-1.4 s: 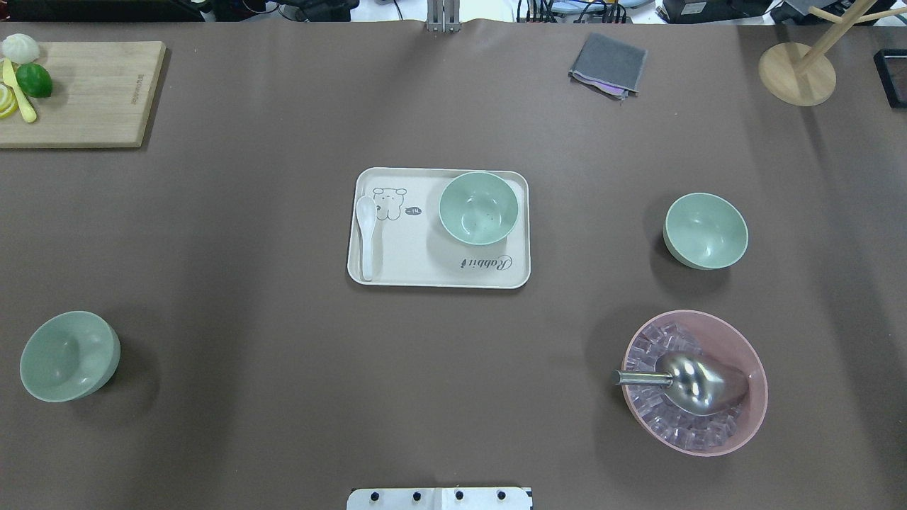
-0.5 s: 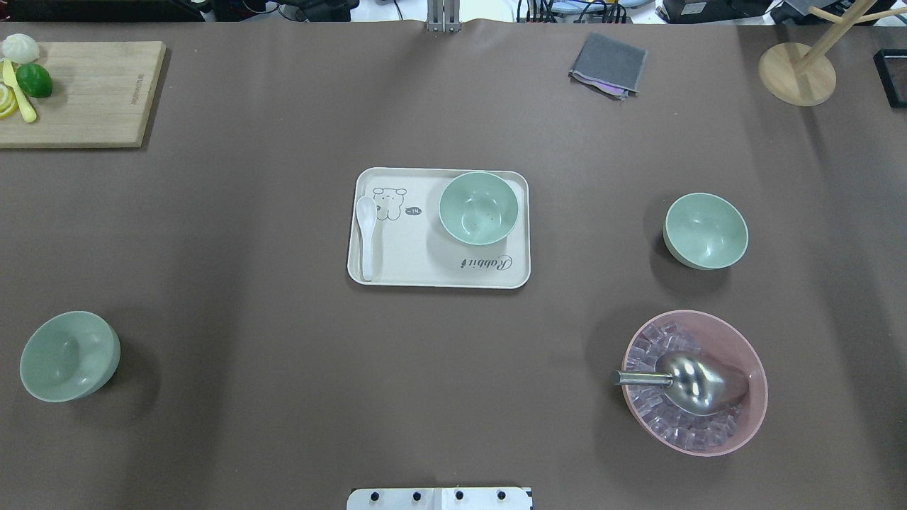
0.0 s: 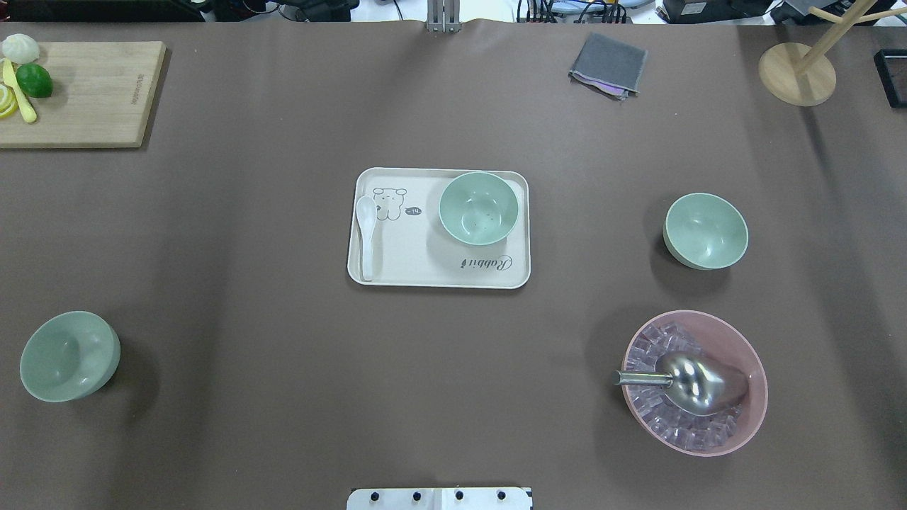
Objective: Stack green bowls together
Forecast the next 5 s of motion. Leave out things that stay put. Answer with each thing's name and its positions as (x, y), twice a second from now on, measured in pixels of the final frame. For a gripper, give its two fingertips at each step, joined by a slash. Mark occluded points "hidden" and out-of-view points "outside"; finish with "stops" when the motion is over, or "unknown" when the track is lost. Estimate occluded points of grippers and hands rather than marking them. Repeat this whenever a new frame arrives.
light green bowl: (69, 356) (69, 356) (69, 356) (69, 356) (69, 356) (69, 356) (70, 356) (71, 356) (72, 357) (76, 359) (103, 346)
robot's left gripper: outside outside outside outside outside/(19, 298) outside/(26, 321) outside/(38, 340) (9, 342)/(46, 351) (27, 349)/(39, 352) (35, 349)/(37, 349) (68, 333)/(70, 333)
robot's right gripper: outside outside outside (903, 219)/outside (888, 221)/outside stops

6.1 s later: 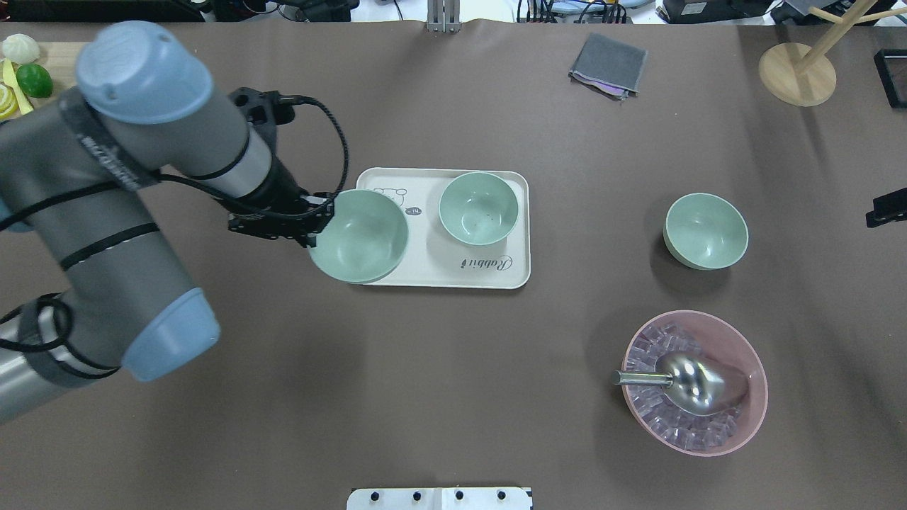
light green bowl: (359, 235) (442, 219) (478, 200) stops
robot's left gripper: (306, 240)/(309, 239) (396, 226)/(398, 225) (434, 210)/(437, 209) (445, 213)/(447, 212) (444, 216)/(446, 215) (445, 215)/(447, 215) (443, 212)/(445, 211) (441, 212)/(443, 211) (441, 212)/(444, 212) (418, 204)/(456, 197) (281, 208)/(335, 203)
robot's right gripper: (872, 220)/outside (869, 219)/outside (869, 219)/outside (866, 217)/outside (866, 217)/outside (866, 217)/outside (865, 216)/outside (865, 215)/outside (865, 215)/outside (862, 216)/outside (820, 216)/(880, 221)

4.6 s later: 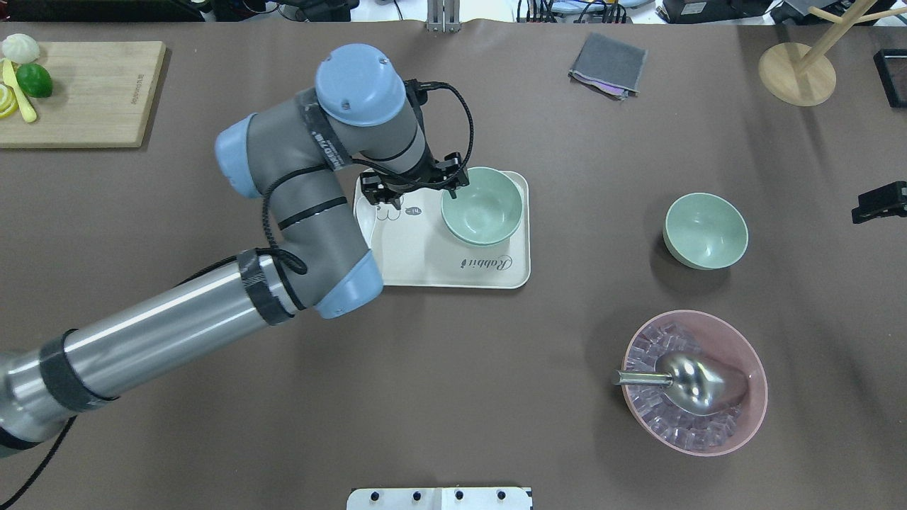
light green bowl: (706, 231) (706, 231) (706, 231) (706, 231) (707, 232) (703, 230) (676, 210) (612, 164) (544, 155) (488, 181) (477, 193)
robot's left gripper: (398, 203)/(445, 194) (233, 209)/(286, 208) (32, 201)/(80, 214) outside/(17, 221) outside/(14, 222) outside/(14, 222) outside/(7, 221) outside outside stops
robot's right gripper: (858, 216)/outside (808, 216)/(867, 221) (751, 219)/(806, 223) (716, 231)/(765, 231) (737, 242)/(758, 242) (745, 243)/(749, 243) (718, 211)/(721, 211) (659, 162)/(662, 162) (582, 163)/(585, 165) (533, 195)/(535, 196) (514, 209)/(517, 211)

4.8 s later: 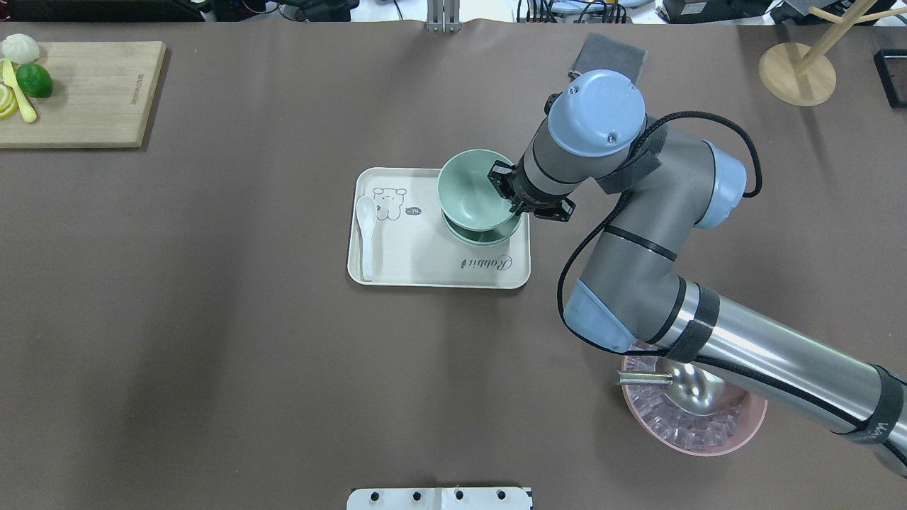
robot's right gripper: (519, 206)/(522, 207) (514, 212)/(517, 214) (518, 215)/(521, 217) (518, 216)/(520, 218) (518, 216)/(522, 218) (509, 186)/(550, 205) (577, 144)/(630, 161) (708, 128)/(764, 128) outside outside outside

